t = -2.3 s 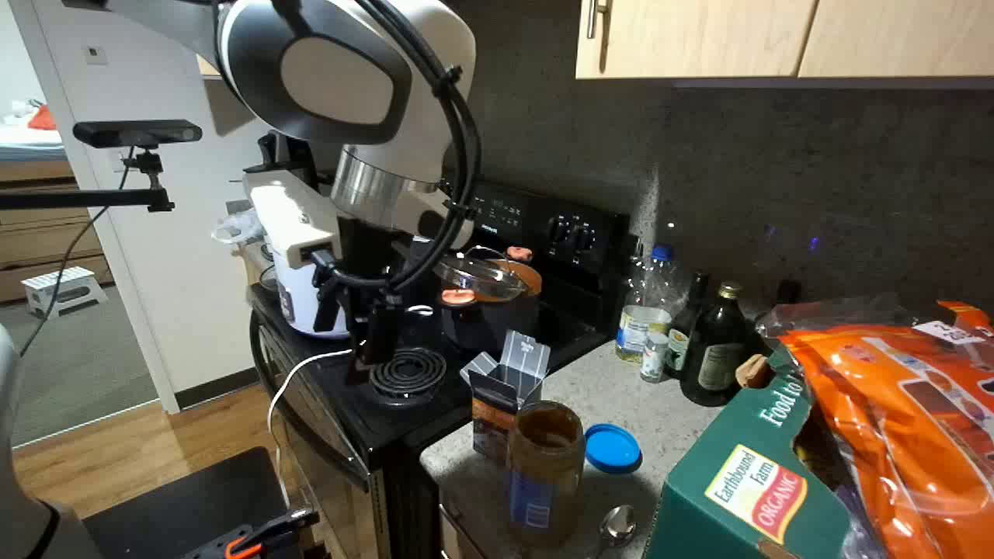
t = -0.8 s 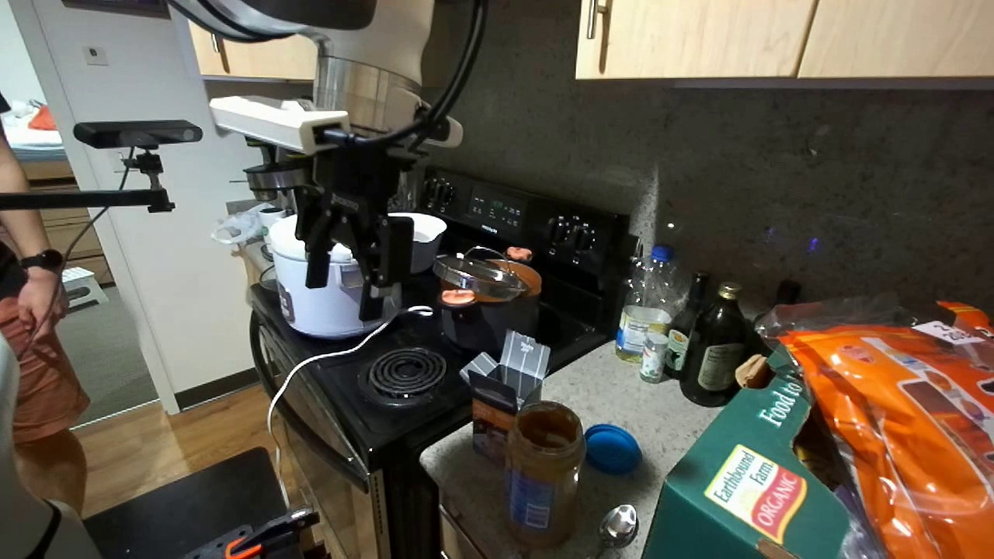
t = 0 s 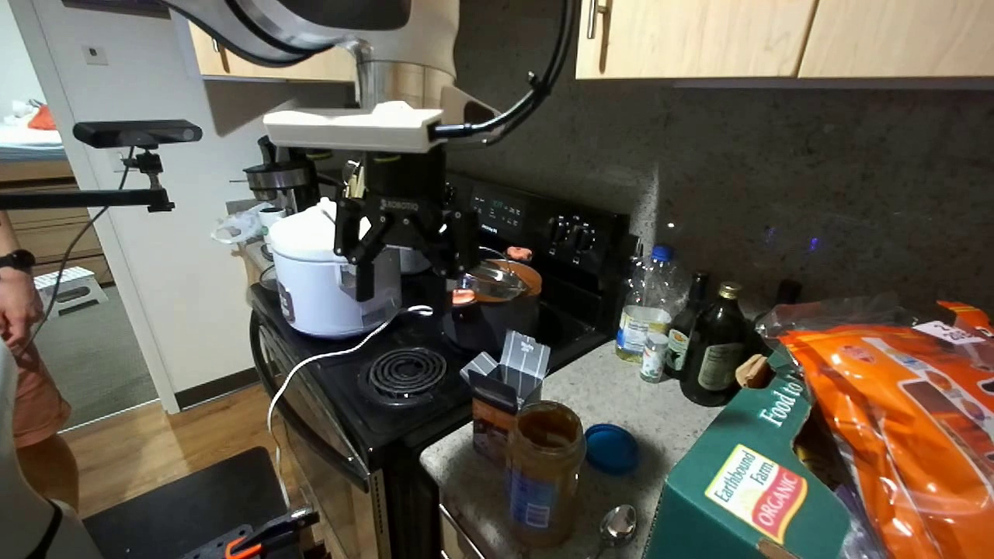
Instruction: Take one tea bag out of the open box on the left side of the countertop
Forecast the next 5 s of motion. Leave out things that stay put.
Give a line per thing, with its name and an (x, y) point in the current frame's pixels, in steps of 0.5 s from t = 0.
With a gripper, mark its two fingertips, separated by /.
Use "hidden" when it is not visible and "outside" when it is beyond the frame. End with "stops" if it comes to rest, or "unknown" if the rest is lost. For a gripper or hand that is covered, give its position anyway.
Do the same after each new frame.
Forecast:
gripper: (447, 311)/(373, 299) (479, 290)/(406, 284) (489, 270)/(423, 260) (495, 267)/(430, 260) (499, 274)/(436, 273) (513, 283)/(471, 290) (498, 311)/(488, 314) (487, 340)/(472, 347) (482, 350)/(471, 355) (489, 351)/(476, 357) (502, 351)/(475, 361)

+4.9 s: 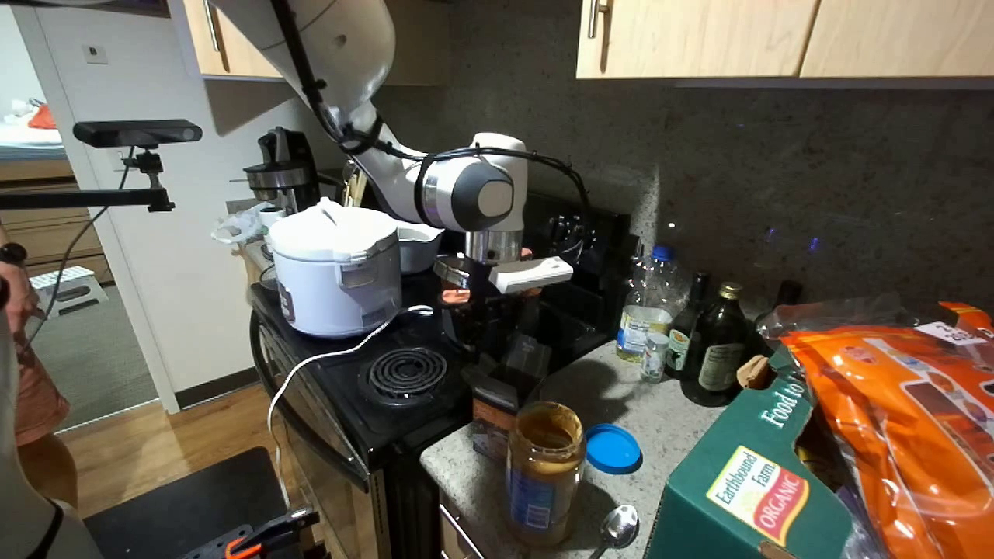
gripper: (500, 352)/(476, 361) (506, 348)/(470, 361) (498, 347)/(472, 357) (499, 344)/(487, 350) (513, 367)/(488, 378) (517, 384)/(496, 395) (519, 391)/(498, 404) (523, 391)/(504, 405) (516, 396)/(509, 401) (525, 386)/(524, 388) (551, 356)/(549, 357)

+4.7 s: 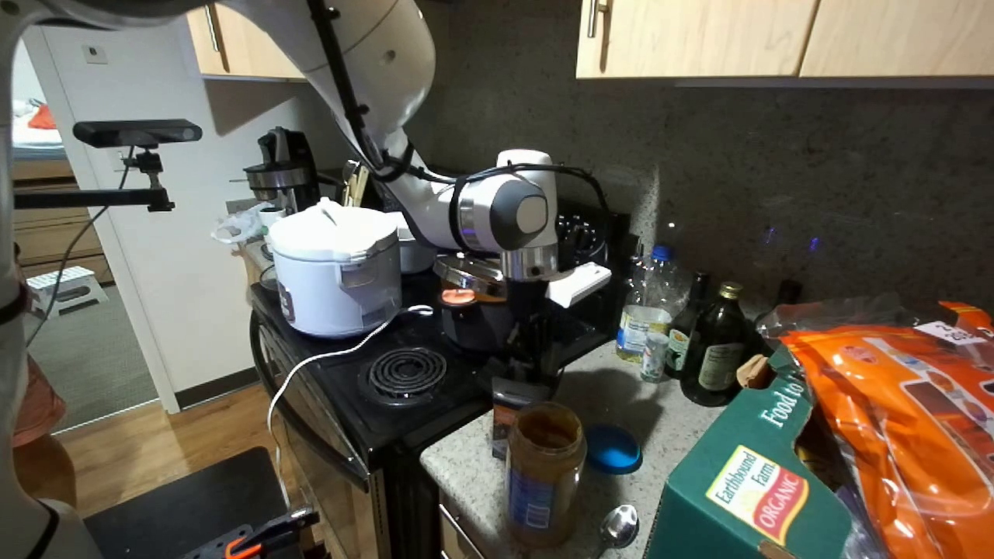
tea bag packet: (527, 384) (537, 356) (533, 331) (512, 322) (476, 327) (446, 336) (437, 361) (434, 384) (451, 399) (466, 409) (481, 416)
gripper: (535, 377)/(533, 379) (555, 344)/(553, 346) (547, 310)/(545, 311) (513, 295)/(511, 296) (478, 298)/(476, 298) (447, 316)/(445, 316) (430, 340)/(428, 340) (435, 364)/(433, 363) (452, 378)/(450, 378) (466, 392)/(464, 392) (483, 398)/(480, 398)

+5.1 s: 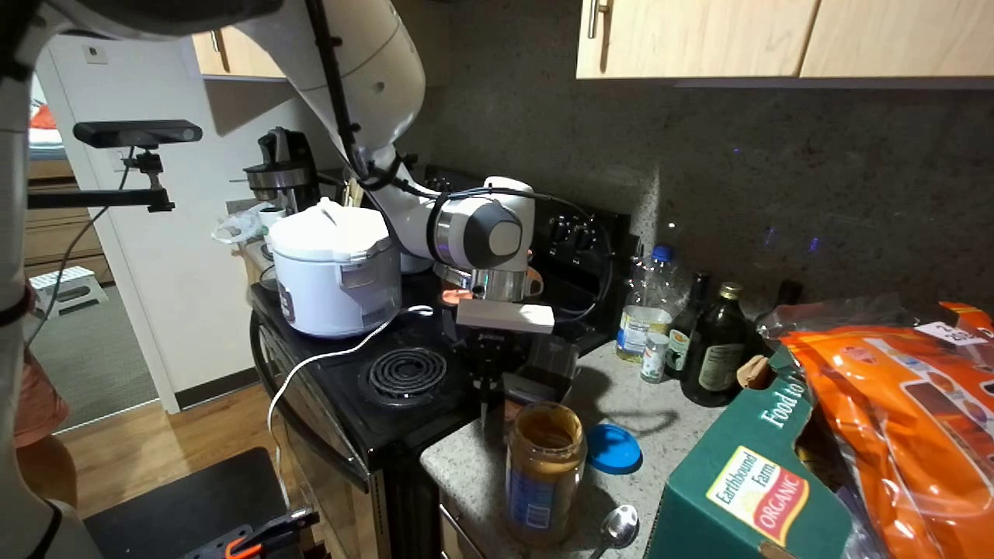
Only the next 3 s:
tea bag packet: (485, 418) (502, 423) (513, 425) (510, 428) (507, 434) (509, 443) (509, 444)
open brown tea box: (536, 401) (553, 401) (569, 403) (573, 404) stops
blue jar lid: (612, 449) (617, 450) (625, 452) (629, 452) stops
gripper: (485, 399)/(483, 399) (503, 398)/(501, 398) (518, 399)/(516, 399) (506, 403)/(504, 403) (512, 406)/(491, 405) (524, 381)/(479, 380) (523, 355)/(478, 358)

